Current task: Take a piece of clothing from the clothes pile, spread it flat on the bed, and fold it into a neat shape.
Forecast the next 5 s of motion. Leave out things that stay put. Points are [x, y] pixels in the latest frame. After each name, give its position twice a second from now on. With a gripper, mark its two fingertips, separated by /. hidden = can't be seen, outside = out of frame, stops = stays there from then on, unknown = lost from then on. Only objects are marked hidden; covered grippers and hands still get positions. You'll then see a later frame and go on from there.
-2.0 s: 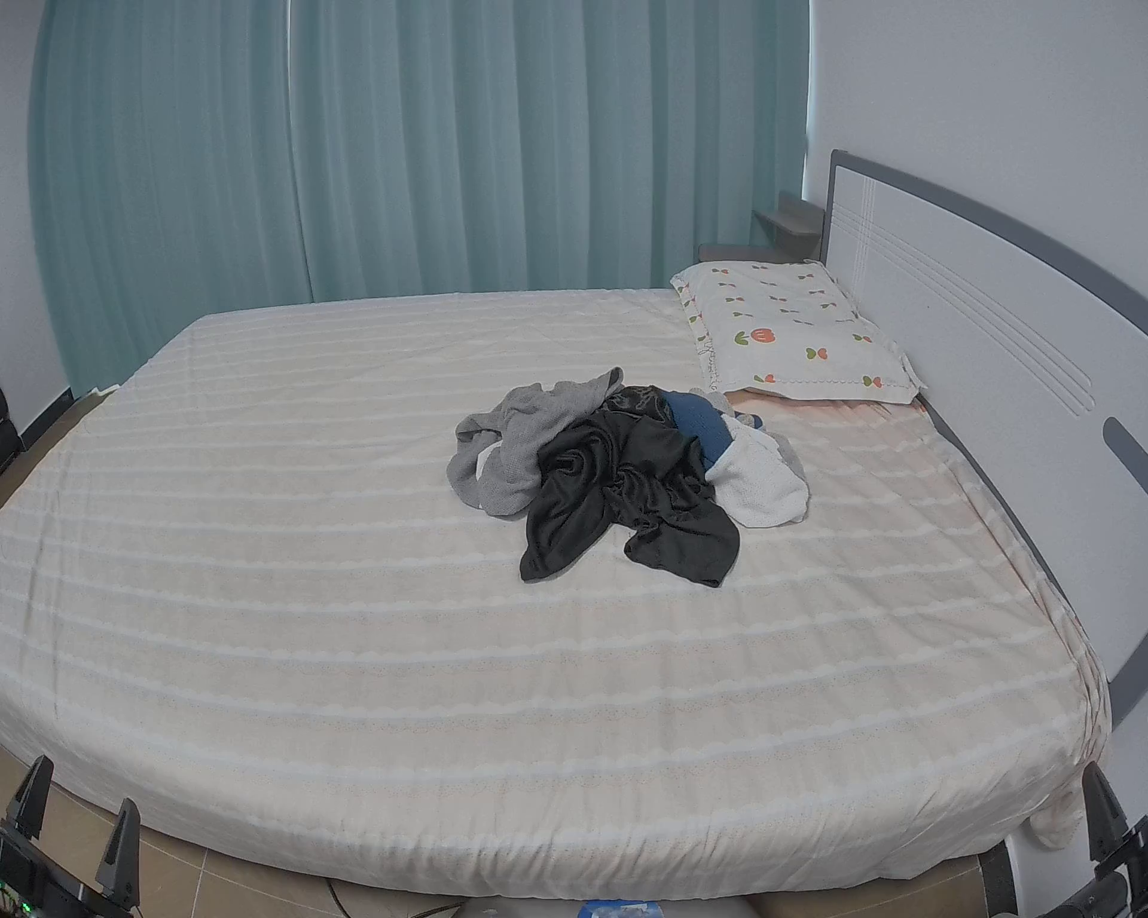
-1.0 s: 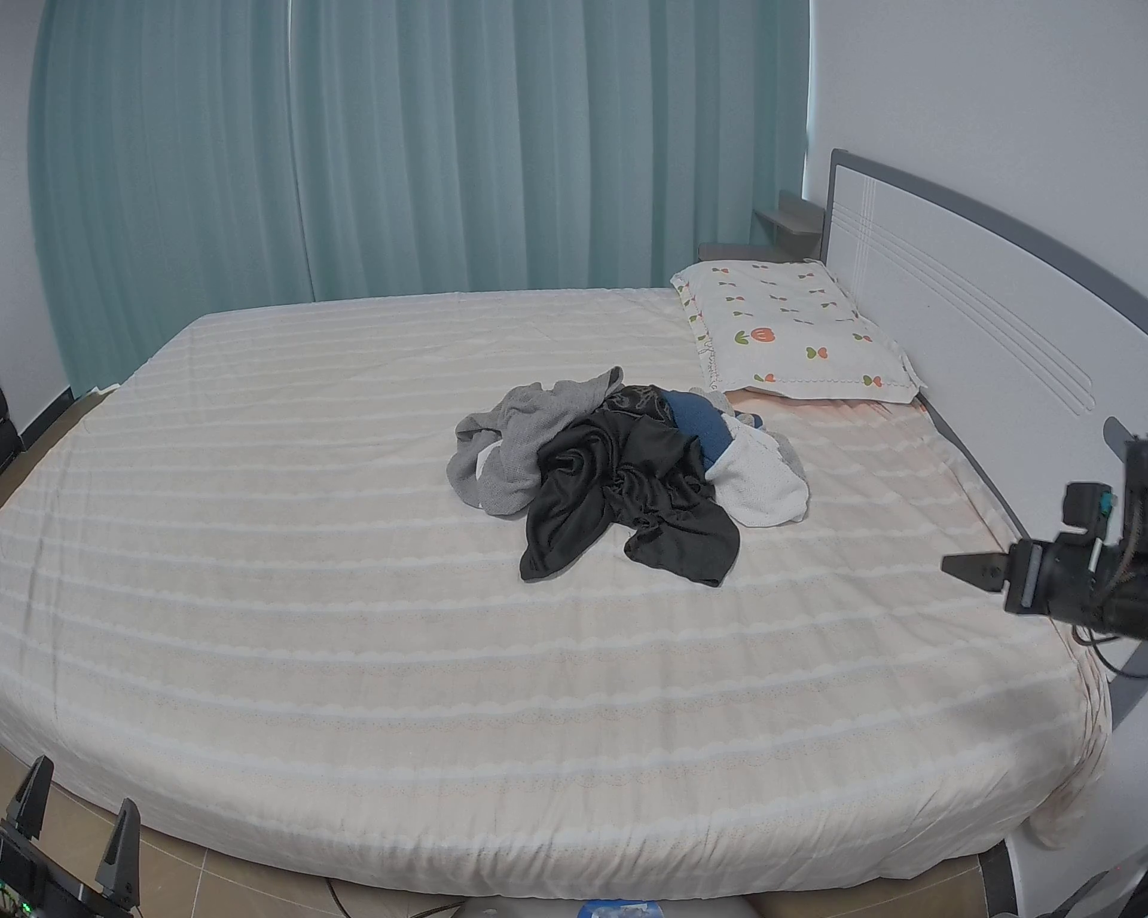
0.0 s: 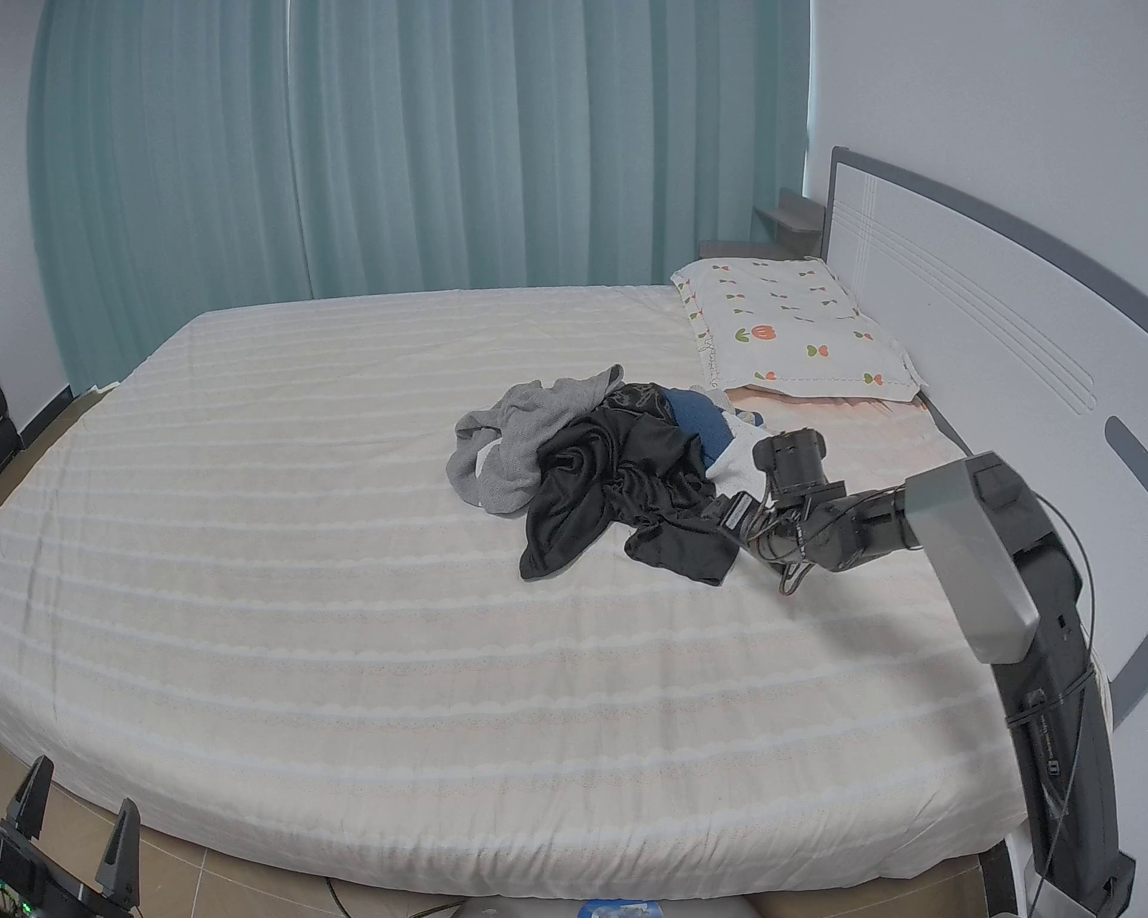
black T-shirt: [626, 495] [626, 495] [626, 495] [627, 496] [634, 502] [652, 510] [681, 516] [697, 506] [702, 501] [702, 502] [703, 511]
robot's left gripper: [51, 761]/[131, 803] [51, 761]/[131, 803] [51, 761]/[131, 803] [51, 761]/[131, 803] [51, 761]/[131, 803] [53, 760]/[136, 807] [27, 731]/[106, 784] [92, 655]/[176, 715] [287, 657]/[375, 707] [452, 624]/[539, 652] [525, 575]/[606, 588]
robot's right gripper: [706, 514]/[761, 558] [682, 531]/[734, 573] [691, 543]/[703, 550] [708, 546]/[712, 549] [725, 573]/[729, 576] [780, 453]/[783, 458] [785, 391]/[787, 396] [794, 337]/[796, 342] [798, 309]/[800, 315] stops

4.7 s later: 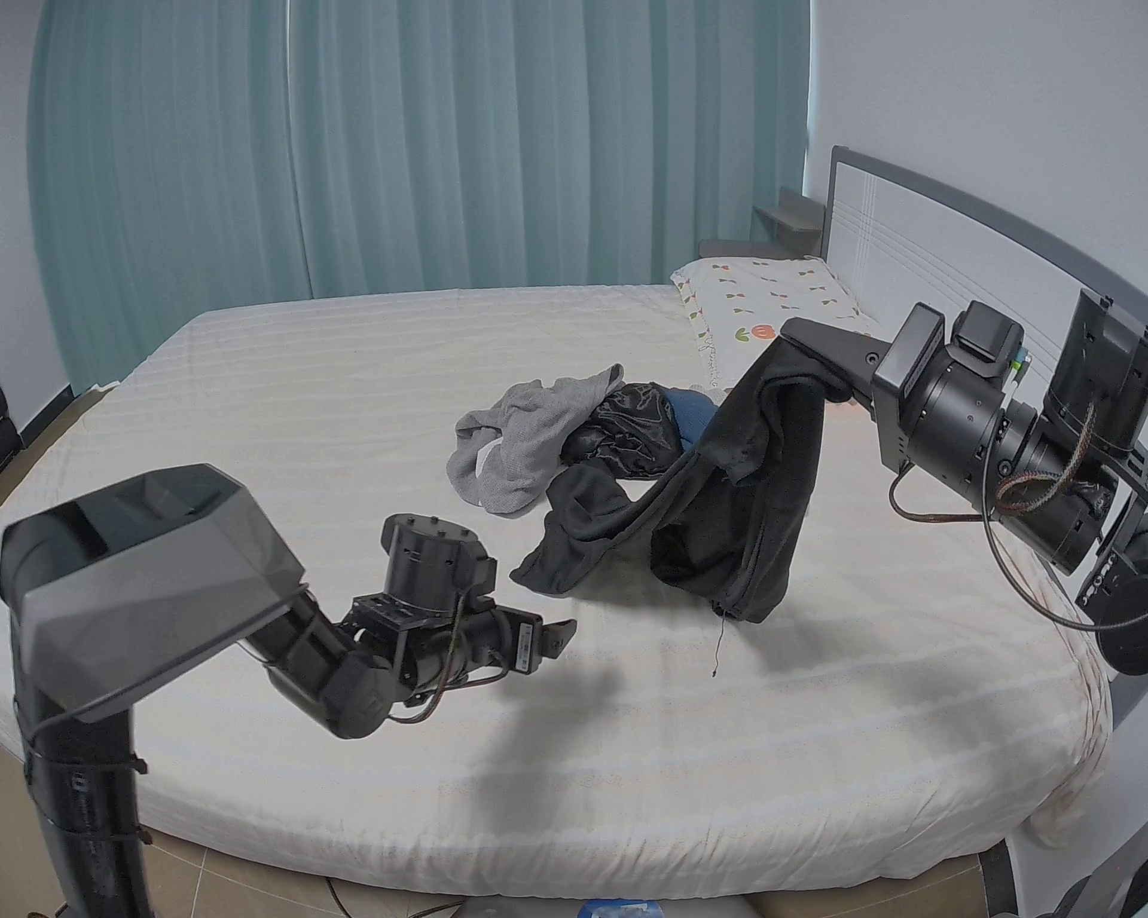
black T-shirt: [703, 504] [703, 516] [703, 529] [692, 539] [665, 547] [646, 581] [638, 610] [634, 594] [643, 583] [661, 584] [671, 588]
robot's left gripper: [490, 599]/[574, 618] [534, 560]/[613, 569] [563, 572]/[568, 571] [525, 569]/[531, 569] [470, 413]/[477, 410] [487, 549]/[493, 546] [487, 596]/[492, 593] [476, 595]/[481, 593] [462, 578]/[467, 575] [450, 576]/[456, 573] [438, 563]/[443, 560]
robot's right gripper: [797, 314]/[799, 319] [808, 308]/[810, 314] [811, 330]/[813, 335] [764, 387]/[767, 392] [809, 236]/[811, 242] [750, 466]/[753, 470] [742, 502]/[745, 506] [754, 500]/[756, 504] [756, 495]/[759, 499] [771, 480]/[774, 484] [785, 457]/[788, 461]

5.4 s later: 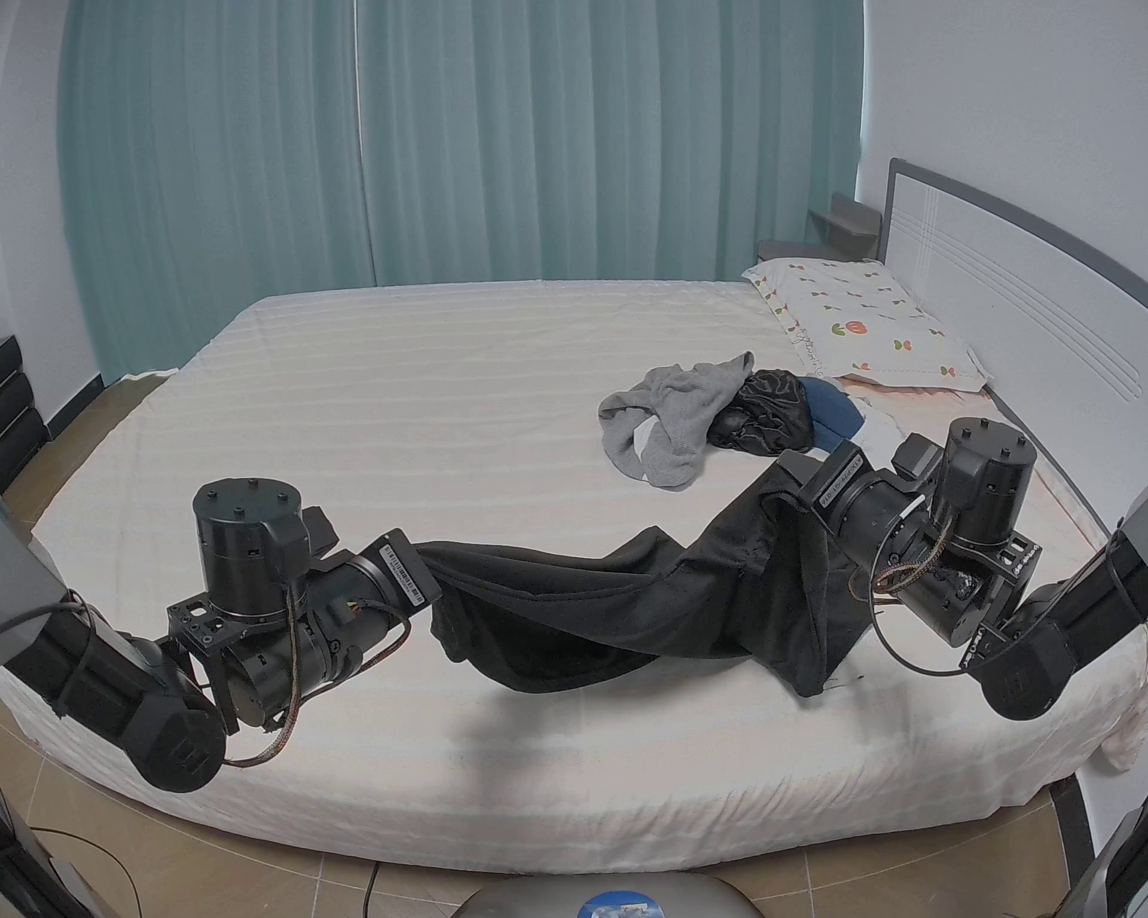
black T-shirt: [676, 593] [680, 599] [674, 606] [666, 620] [657, 614] [644, 530] [631, 445] [641, 472] [658, 525] [662, 593] [658, 665]
robot's left gripper: [433, 555]/[438, 552] [417, 538]/[422, 534] [403, 525]/[408, 521] [388, 540]/[392, 536] [386, 564]/[391, 561] [359, 575]/[364, 572] [303, 392]/[308, 386] [369, 322]/[375, 317] [405, 388]/[410, 384] [446, 462]/[451, 459] [462, 512]/[466, 509]
robot's right gripper: [789, 447]/[792, 452] [793, 439]/[796, 444] [795, 435]/[798, 439] [800, 427]/[803, 432] [824, 451]/[827, 455] [903, 419]/[906, 424] [1058, 108]/[1059, 116] [940, 102]/[942, 109] [883, 182]/[886, 188] [830, 296]/[833, 300] [796, 410]/[800, 414]

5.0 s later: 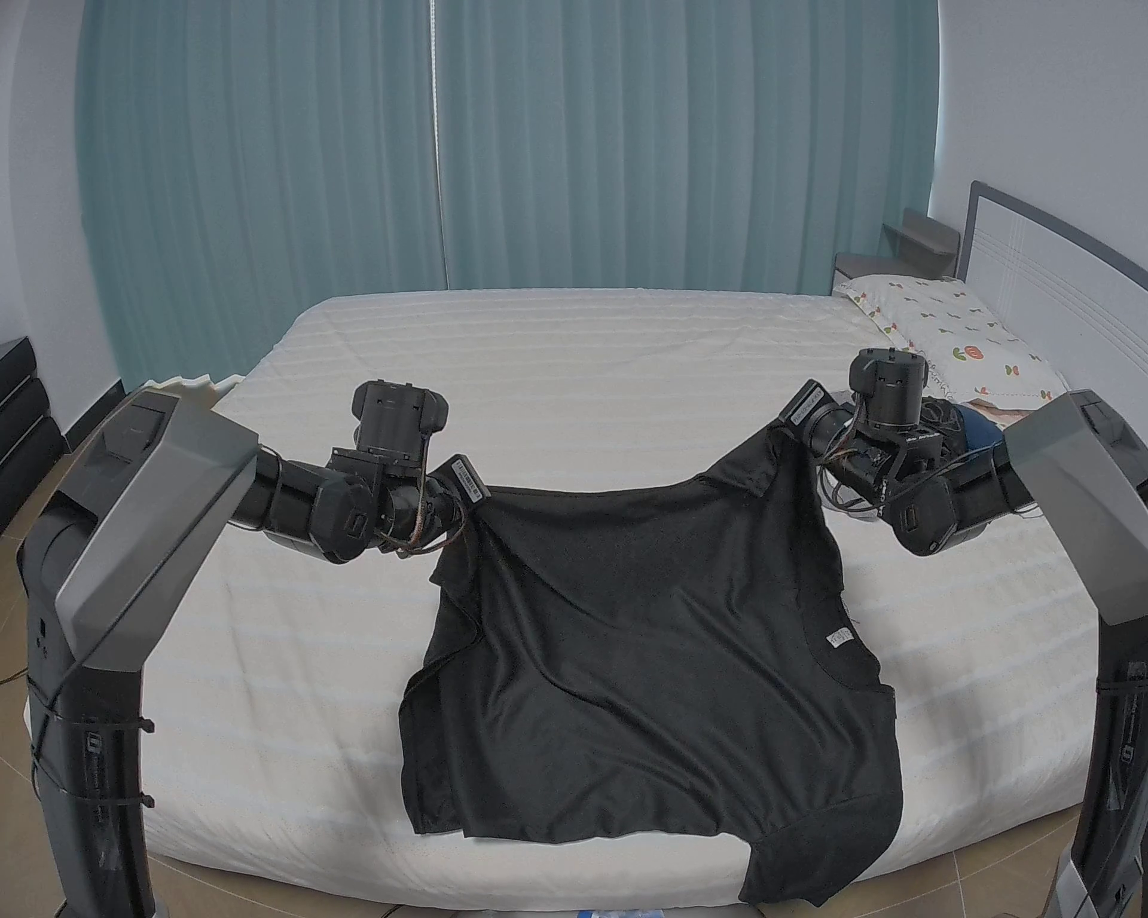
black T-shirt: [658, 665] [656, 677] [653, 688] [656, 694] [659, 697] [660, 697] [659, 697] [658, 696] [645, 687] stops
robot's left gripper: [462, 512]/[466, 509] [429, 557]/[491, 513] [409, 560]/[464, 509] [407, 592]/[463, 542] [395, 639]/[457, 595] [391, 623]/[448, 573] [419, 598]/[457, 568] [430, 526]/[433, 523] [392, 463]/[394, 460] [373, 499]/[415, 446] [374, 556]/[417, 495]
robot's right gripper: [796, 410]/[800, 414] [778, 438]/[823, 489] [792, 483]/[837, 533] [813, 485]/[848, 546] [825, 506]/[849, 575] [827, 512]/[846, 582] [828, 512]/[846, 582] [828, 511]/[846, 581] [828, 501]/[845, 572] [776, 502]/[804, 568] [745, 504]/[781, 566]

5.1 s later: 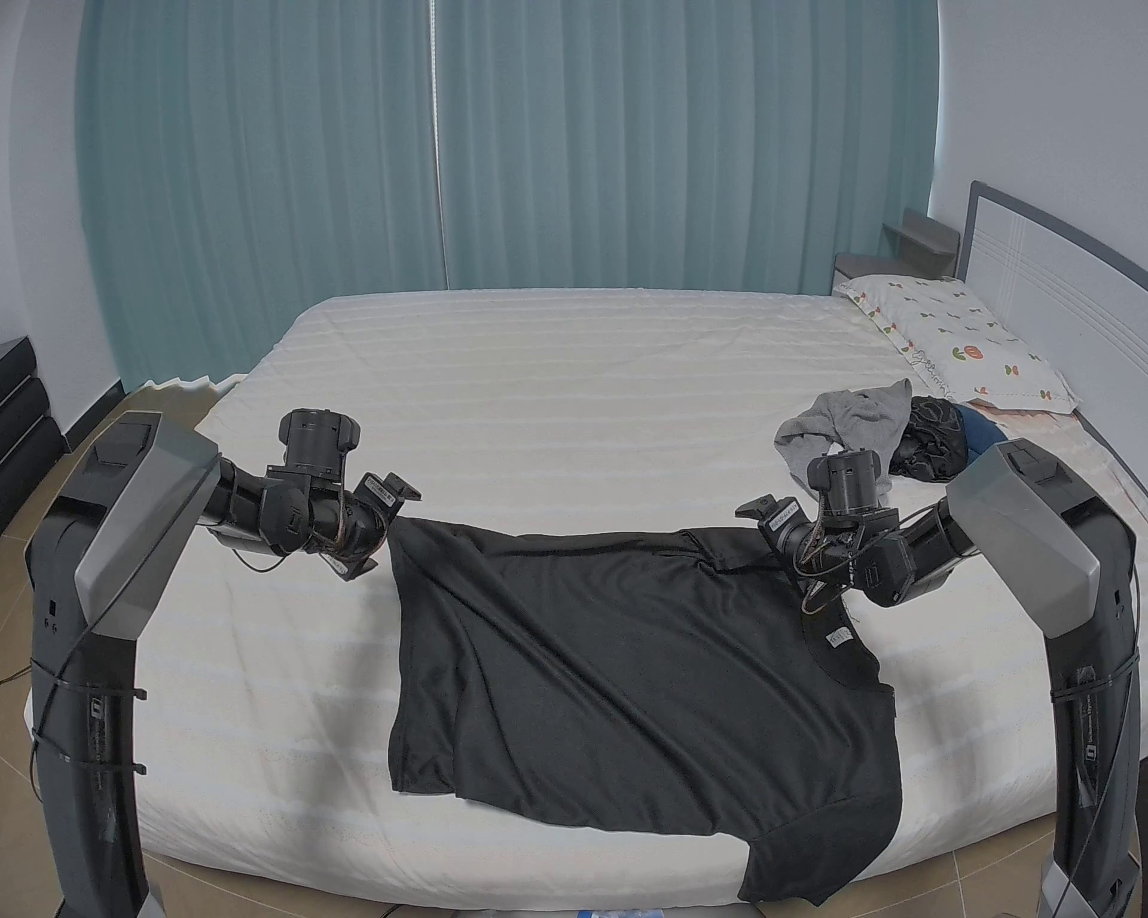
black T-shirt: [644, 685] [644, 685] [645, 683] [646, 683] [646, 676] [646, 667] [638, 638] [628, 633] [615, 630] [602, 628] [601, 628]
robot's left gripper: [376, 567]/[417, 504] [380, 606]/[416, 537] [395, 641]/[432, 574] [394, 656]/[432, 589] [390, 663]/[429, 597] [390, 680]/[431, 614] [401, 710]/[443, 645] [410, 722]/[455, 657] [400, 722]/[445, 657] [368, 716]/[416, 657] [356, 712]/[409, 660]
robot's right gripper: [743, 506]/[779, 566] [759, 517]/[761, 520] [760, 436]/[778, 466] [761, 461]/[798, 512] [791, 501]/[830, 552] [805, 548]/[841, 607] [828, 573]/[853, 637] [829, 583]/[854, 649] [823, 586]/[850, 651] stops

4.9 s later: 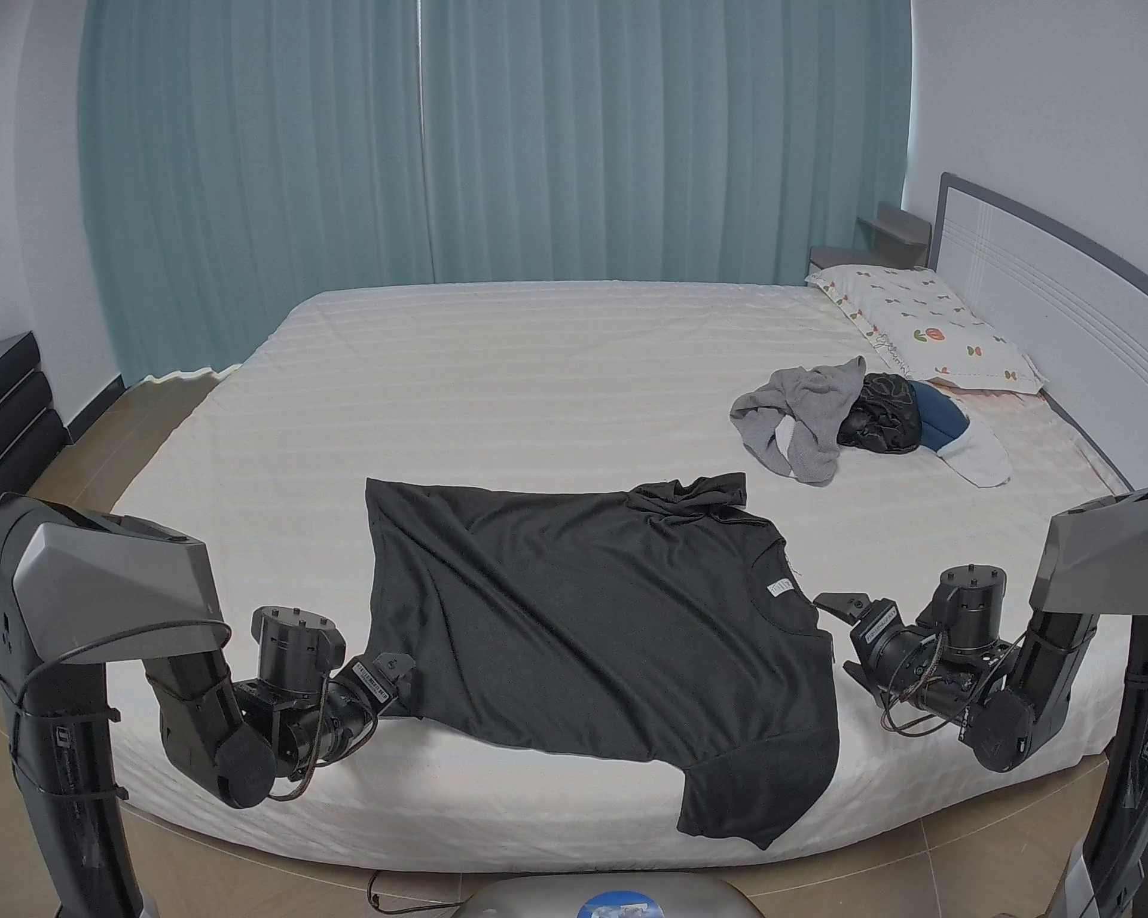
black T-shirt: [601, 628] [601, 628] [595, 630] [590, 632] [589, 638] [590, 652] [581, 665] [576, 667] [572, 667] [590, 689] [608, 711]
robot's left gripper: [355, 715]/[408, 663] [372, 700]/[376, 697] [333, 713]/[337, 710] [325, 710]/[329, 708] [303, 726]/[307, 724] [266, 751]/[271, 750] [270, 757]/[278, 755] [248, 749]/[319, 726] [247, 710]/[309, 670] [245, 705]/[307, 664] [259, 703]/[318, 657]
robot's right gripper: [822, 593]/[848, 656] [818, 609]/[852, 665] [800, 678]/[849, 715] [807, 699]/[834, 715] [840, 712]/[844, 714] [865, 733]/[869, 734] [851, 746]/[884, 749] [835, 712]/[894, 724] [837, 675]/[891, 698] [841, 651]/[892, 679] [846, 632]/[896, 662]

